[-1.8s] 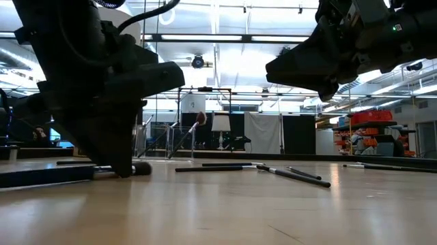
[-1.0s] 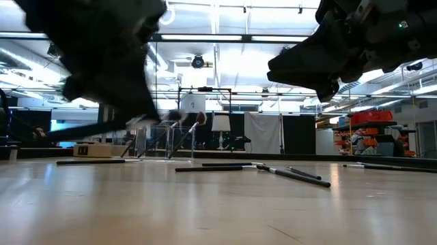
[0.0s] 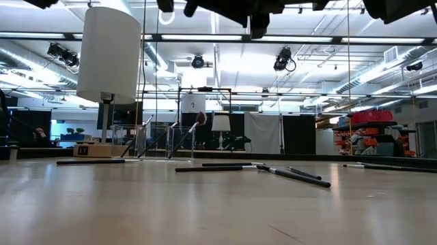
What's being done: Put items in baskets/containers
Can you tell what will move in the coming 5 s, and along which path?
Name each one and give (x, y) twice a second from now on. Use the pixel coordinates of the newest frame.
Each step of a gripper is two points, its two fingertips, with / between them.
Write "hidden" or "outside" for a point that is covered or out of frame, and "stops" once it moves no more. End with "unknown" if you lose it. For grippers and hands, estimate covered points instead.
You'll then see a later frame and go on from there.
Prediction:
thick black makeup brush: (194, 2) (195, 3) (209, 6) (220, 10) (210, 11) (181, 8) (195, 43) (183, 95) (184, 113) (185, 131) (186, 134)
robot's left gripper: outside outside outside outside outside outside (206, 34)/(208, 33) (191, 87)/(193, 86) (191, 112)/(194, 112) (189, 114)/(195, 113) (192, 87)/(198, 85)
robot's right gripper: outside outside (209, 19)/(210, 23) (204, 17)/(205, 21) (206, 22)/(207, 27) (222, 65)/(229, 75) (212, 51)/(220, 64) (209, 47)/(218, 62) (205, 38)/(214, 54) stops

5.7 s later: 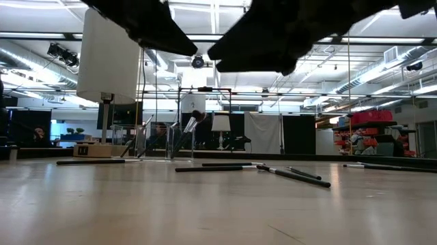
thin black makeup brush: (100, 162) (100, 162) (100, 162) (100, 162) (97, 162) (96, 161) (101, 161) (108, 161) (114, 161) (121, 161) (127, 161)
robot's left gripper: (193, 53)/(195, 51) (129, 104)/(129, 101) (113, 140)/(123, 139) (105, 160)/(112, 161) (101, 166)/(101, 166) (119, 135)/(119, 135) (132, 111)/(132, 111) (123, 137)/(127, 135) (111, 149)/(117, 149) (105, 169)/(108, 170) (105, 168)/(109, 171)
robot's right gripper: (210, 56)/(218, 69) (262, 92)/(262, 106) (230, 64)/(236, 81) (228, 63)/(234, 79) (228, 63)/(234, 79) (233, 75)/(238, 89) stops

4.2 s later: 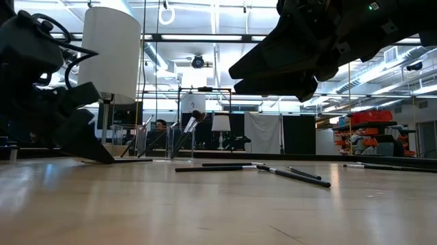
thin black makeup brush: (117, 161) (124, 161) (127, 161) (128, 161) (127, 162) (148, 152) (186, 127) (208, 90) (208, 90) (207, 89) hidden
robot's left gripper: (106, 162)/(111, 163) (104, 169)/(105, 170) (107, 166)/(113, 169) (107, 168)/(112, 170) (109, 169)/(110, 169) (118, 164)/(118, 164) (158, 124)/(158, 123) (185, 86)/(185, 86) (186, 85)/(185, 84) (186, 85)/(185, 83) (134, 40)/(121, 24)
robot's right gripper: (231, 75)/(236, 90) (230, 74)/(235, 90) (230, 74)/(235, 90) (230, 74)/(235, 89) (230, 71)/(235, 88) (218, 49)/(220, 69) (217, 82)/(219, 92) (214, 100)/(215, 109) (206, 103)/(208, 108) (205, 99)/(205, 100) (243, 104)/(243, 105)

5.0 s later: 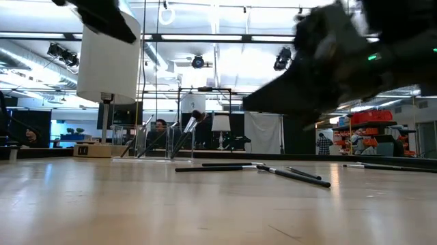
thin black makeup brush: hidden hidden hidden hidden hidden hidden (170, 75) (165, 117) (159, 135) (155, 139) (154, 140)
robot's left gripper: (134, 40)/(121, 24) (150, 8)/outside outside outside outside outside (175, 66)/(175, 67) (184, 106)/(184, 106) (172, 120)/(173, 120) (168, 118)/(174, 119) (169, 65)/(175, 60)
robot's right gripper: (243, 104)/(243, 105) outside outside outside outside (221, 83)/(221, 99) (206, 32)/(205, 53) (213, 23)/(210, 47) (213, 22)/(210, 46) (213, 22)/(210, 46) (210, 26)/(207, 49)

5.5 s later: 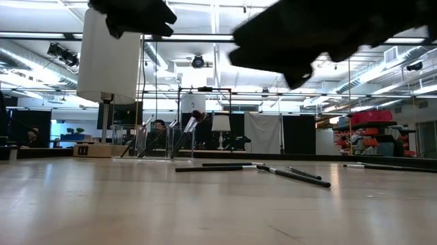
long black eyeshadow brush: (220, 169) (220, 169) (220, 169) (220, 169) (220, 169) (216, 167) (213, 166) (213, 166) (214, 167) (214, 167) (210, 162)
robot's left gripper: (172, 33)/(175, 21) (210, 110)/(218, 107) (223, 163)/(231, 165) (225, 171)/(236, 175) (229, 180)/(237, 182) (228, 186)/(229, 186) (231, 173)/(232, 173) (231, 172)/(234, 173) (209, 178)/(213, 179) (217, 178)/(218, 179) (218, 190)/(218, 190)
robot's right gripper: (234, 40)/(230, 59) outside outside outside outside outside outside outside outside outside outside

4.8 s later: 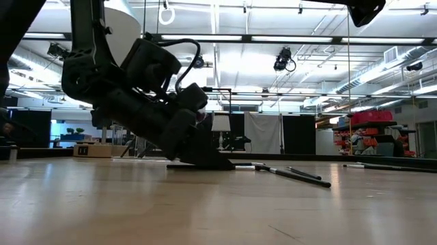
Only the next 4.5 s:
long black eyeshadow brush: (214, 167) (204, 154) (196, 123) (190, 32) (158, 1) (158, 1) (198, 23) (209, 36) (210, 47) (192, 69)
robot's left gripper: (218, 189)/(219, 190) (219, 184)/(219, 184) (208, 132)/(209, 132) (221, 24)/(221, 23) outside outside (219, 2)/outside (241, 42)/(244, 36) (245, 33)/(245, 32) (220, 65)/(220, 64)
robot's right gripper: outside outside (301, 8)/(296, 25) (227, 52)/(234, 65) outside outside outside (233, 4)/(233, 5) (234, 6)/(234, 8) outside

